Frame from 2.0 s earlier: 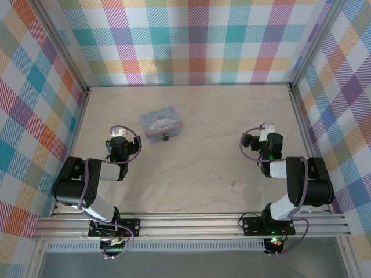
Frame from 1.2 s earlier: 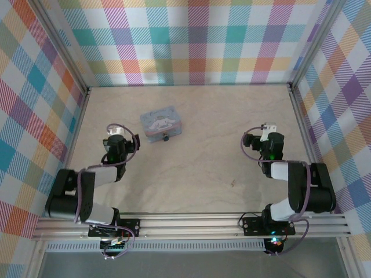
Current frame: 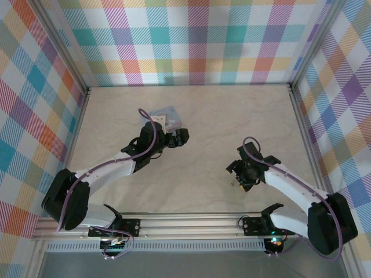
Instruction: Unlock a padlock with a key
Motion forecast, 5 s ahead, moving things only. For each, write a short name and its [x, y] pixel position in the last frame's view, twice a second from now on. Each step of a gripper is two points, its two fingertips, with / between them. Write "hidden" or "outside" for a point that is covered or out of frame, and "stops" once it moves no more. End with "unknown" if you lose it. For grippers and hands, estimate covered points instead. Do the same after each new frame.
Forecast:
small metal key: [233, 183] [233, 183] [233, 183] [233, 183] hidden hidden [206, 136] [204, 136] [204, 134] [201, 135] [198, 135]
robot's left gripper: [168, 128]/[186, 129] [169, 126]/[187, 127] [170, 127]/[187, 127] [170, 127]/[187, 127] [169, 127]/[187, 127] [164, 124]/[182, 123] [170, 120]/[182, 120] [180, 123]/[189, 122] [181, 120]/[190, 121] [189, 119]/[196, 123] [198, 124]/[201, 126]
robot's right gripper: [231, 170]/[241, 181] [229, 177]/[238, 186] [228, 178]/[235, 184] [231, 181]/[235, 185] [232, 182]/[234, 183] [232, 174]/[233, 175] [213, 139]/[213, 138] [207, 134]/[207, 134] [205, 134]/[205, 134] [202, 135]/[202, 135] [200, 134]/[200, 134]

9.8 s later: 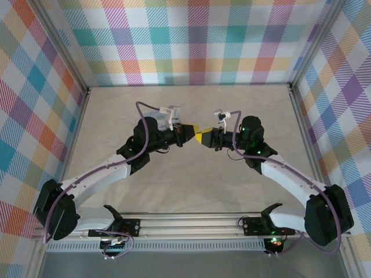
small metal key: [196, 133] [196, 133] [199, 140] [207, 147] [216, 150] [219, 151] [221, 151] [221, 151] [216, 152] [205, 152] [200, 147]
light blue tin box: [161, 124] [161, 124] [161, 124] [161, 124] [162, 124] [165, 124] [173, 128] [183, 135] [189, 140] stops
small blue padlock: hidden hidden hidden [166, 137] [166, 137] [168, 137] [174, 143] [180, 151] [185, 155] hidden hidden
robot's left gripper: [197, 123]/[197, 124] [197, 123]/[197, 123] [192, 122]/[198, 125] [172, 114]/[184, 115] [170, 114]/[183, 115] [172, 117]/[184, 119] [182, 122]/[193, 126] [191, 134]/[202, 139] [193, 135]/[205, 139] [174, 150]/[185, 151] [174, 150]/[185, 151]
robot's right gripper: [196, 133]/[197, 132] [197, 133]/[197, 133] [200, 141]/[200, 140] [209, 148]/[210, 148] [219, 150]/[219, 150] [221, 151]/[221, 151] [223, 152]/[223, 152] [225, 152]/[225, 152] [221, 153]/[222, 153] [203, 150]/[203, 150] [197, 144]/[197, 144]

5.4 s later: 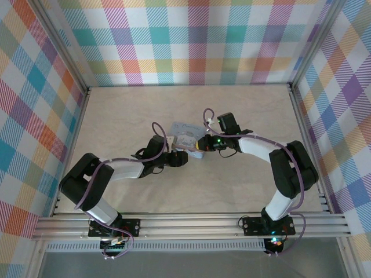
small metal key: [195, 143] [195, 143] [195, 143] [195, 143] [195, 143] [197, 144] [201, 155] [200, 159] stops
light blue tin box: [188, 140] [189, 140] [189, 139] [190, 139] [191, 138] [192, 138] [193, 139] [195, 140] stops
robot's left gripper: [178, 152]/[188, 154] [181, 153]/[189, 155] [185, 152]/[192, 153] [185, 151]/[191, 152] [187, 150]/[191, 151] [189, 150]/[192, 150] [192, 150]/[195, 150] stops
robot's right gripper: [197, 144]/[198, 144] [197, 144]/[198, 144] [197, 145]/[197, 145] [197, 145]/[197, 145] [197, 144]/[197, 144] [199, 138]/[199, 138] [203, 159]/[203, 159] [201, 164]/[201, 164] [200, 160]/[200, 160] [199, 158]/[199, 158] [199, 158]/[199, 158]

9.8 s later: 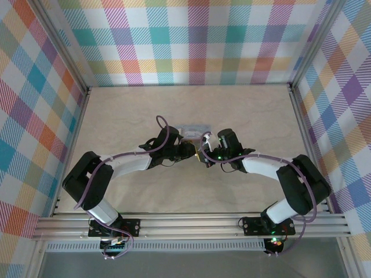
robot's left gripper: [194, 149]/[197, 148] [193, 152]/[197, 151] [185, 149]/[193, 146] [187, 150]/[192, 147] [187, 153]/[193, 149] [190, 155]/[195, 151] [193, 152]/[196, 150] [195, 150]/[195, 150] stops
robot's right gripper: [198, 152]/[199, 152] [197, 156]/[197, 156] [198, 159]/[198, 159] [196, 158]/[196, 158] [195, 157]/[195, 157] [195, 158]/[195, 158] [195, 157]/[195, 157] [196, 155]/[200, 156] [201, 150]/[209, 147] [197, 162]/[203, 154] [197, 159]/[203, 152]

